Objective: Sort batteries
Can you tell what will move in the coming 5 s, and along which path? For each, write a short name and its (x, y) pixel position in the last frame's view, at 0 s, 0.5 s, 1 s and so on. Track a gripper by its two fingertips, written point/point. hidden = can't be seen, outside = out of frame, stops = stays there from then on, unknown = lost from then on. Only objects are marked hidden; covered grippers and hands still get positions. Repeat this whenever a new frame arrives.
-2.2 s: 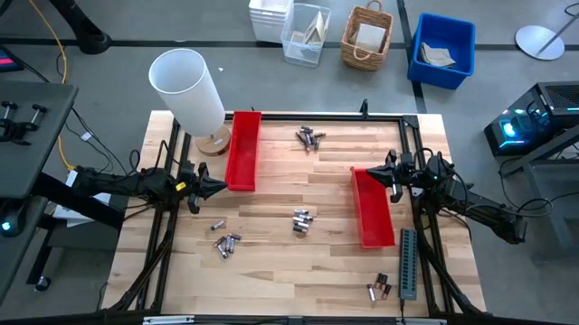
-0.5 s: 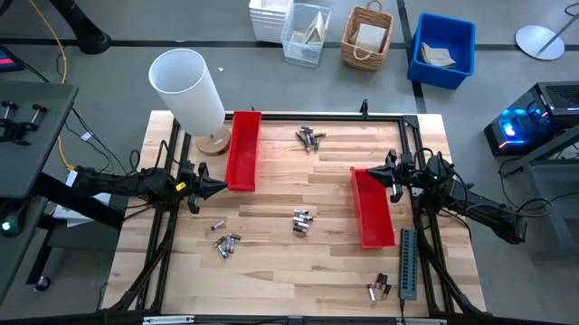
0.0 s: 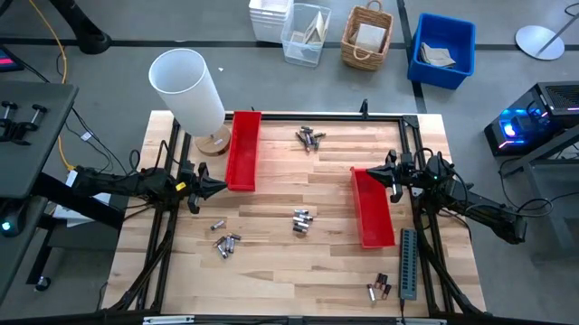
robot's left gripper: (227, 186)/(227, 186) (227, 186)/(227, 186) (227, 186)/(227, 186) (227, 186)/(227, 186) (227, 186)/(227, 186) (227, 186)/(227, 186) (203, 150)/(203, 150) (228, 144)/(228, 144) (225, 112)/(225, 112) (243, 151)/(243, 151) (213, 208)/(213, 218)
robot's right gripper: (365, 171)/(365, 171) (365, 171)/(365, 171) (365, 171)/(365, 171) (365, 171)/(365, 171) (365, 171)/(365, 171) (365, 171)/(365, 171) (365, 171)/(365, 171) (366, 168)/(366, 168) (393, 137)/(393, 137) (359, 125)/(359, 125) (343, 122)/(343, 122)

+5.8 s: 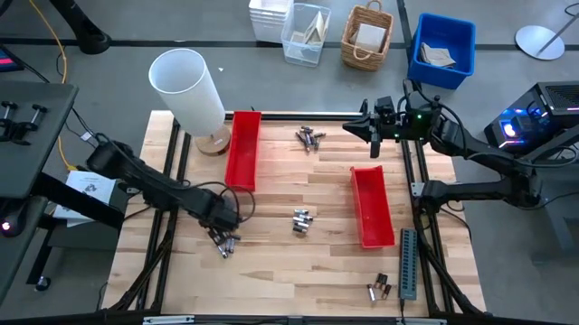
robot's left gripper: (209, 220)/(216, 229) (215, 225)/(217, 228) (237, 199)/(237, 200) (238, 161)/(242, 168) (231, 209)/(230, 222) (229, 254)/(226, 267) (225, 252)/(220, 265) (225, 246)/(219, 259) (292, 213)/(288, 225) (305, 203)/(304, 215) (299, 203)/(299, 213)

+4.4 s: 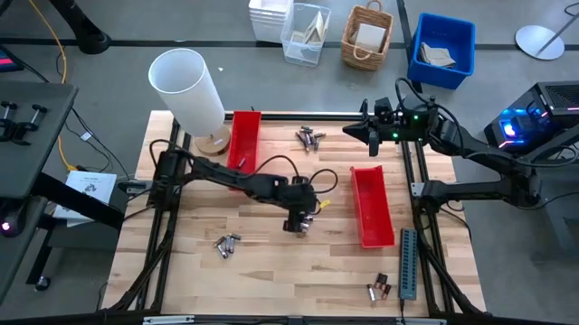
robot's left gripper: (308, 203)/(306, 216) (298, 201)/(299, 211) (301, 206)/(302, 215) (305, 207)/(308, 216) (305, 210)/(308, 218) (301, 210)/(302, 211) (288, 164)/(289, 165) (240, 161)/(242, 162) (248, 165)/(253, 172) (225, 235)/(220, 246) (226, 252)/(219, 262)

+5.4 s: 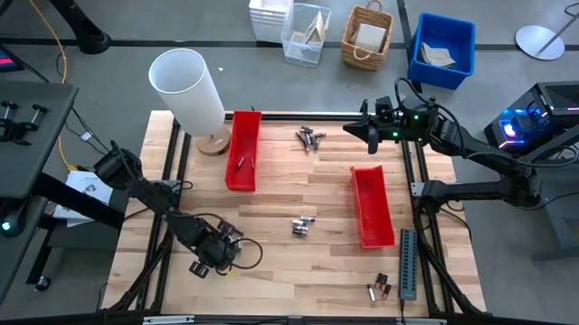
black and copper battery: (238, 232) (246, 218) (255, 207) (262, 196) (270, 185) (278, 173) (286, 164) (292, 155) (297, 148) stops
silver and black battery: hidden hidden (247, 226) (253, 222) (262, 215) (272, 209) (282, 202) (292, 196) (303, 189) (313, 182) (323, 175)
silver battery: hidden (253, 243) (269, 240) (283, 237) (291, 237) stops
robot's left gripper: (223, 250)/(217, 259) (223, 260)/(222, 261) (242, 177)/(242, 178) (249, 161)/(251, 170) (299, 136)/(302, 145) (313, 132)/(319, 139) (306, 130)/(311, 136) (305, 127)/(309, 132) (282, 114)/(285, 120) (258, 127)/(261, 134) (250, 128)/(251, 138)
robot's right gripper: (343, 127)/(343, 127) (343, 127)/(343, 127) (344, 124)/(344, 124) (344, 120)/(344, 120) (349, 99)/(349, 99) (348, 95)/(348, 95) (345, 95)/(345, 95) (345, 95)/(345, 95) (339, 113)/(339, 113) (323, 176)/(323, 176) (348, 280)/(348, 279)

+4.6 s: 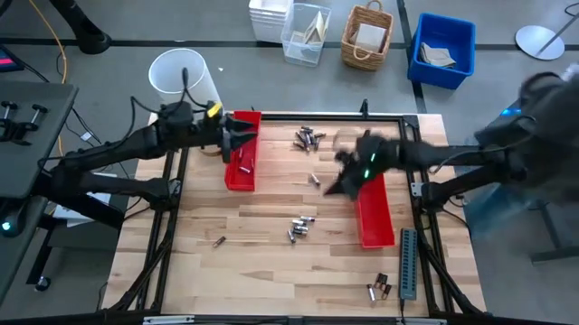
silver and black battery: (315, 181) (325, 174) (335, 168) (344, 162) (352, 158) (358, 154) (365, 151) (368, 149) hidden hidden (367, 149)
silver and black battery: (371, 292) (371, 292) hidden hidden hidden hidden hidden hidden (243, 144) (237, 154) (243, 169)
robot's left gripper: (254, 126)/(257, 134) (250, 131)/(251, 140) (250, 131)/(251, 141) (250, 131)/(251, 141) (250, 130)/(251, 140) (250, 130)/(251, 140) (243, 124)/(242, 134) (221, 109)/(218, 121) (218, 110)/(213, 121) (216, 109)/(211, 121) (223, 110)/(219, 121)
robot's right gripper: (324, 198)/(324, 198) (351, 292)/(354, 291) (358, 304)/(366, 299) (368, 293)/(377, 290) (365, 299)/(375, 297) (362, 290)/(372, 289) (367, 290)/(369, 290) (298, 238)/(299, 236) (240, 148)/(241, 147) (241, 154)/(248, 147) (290, 200)/(291, 188)

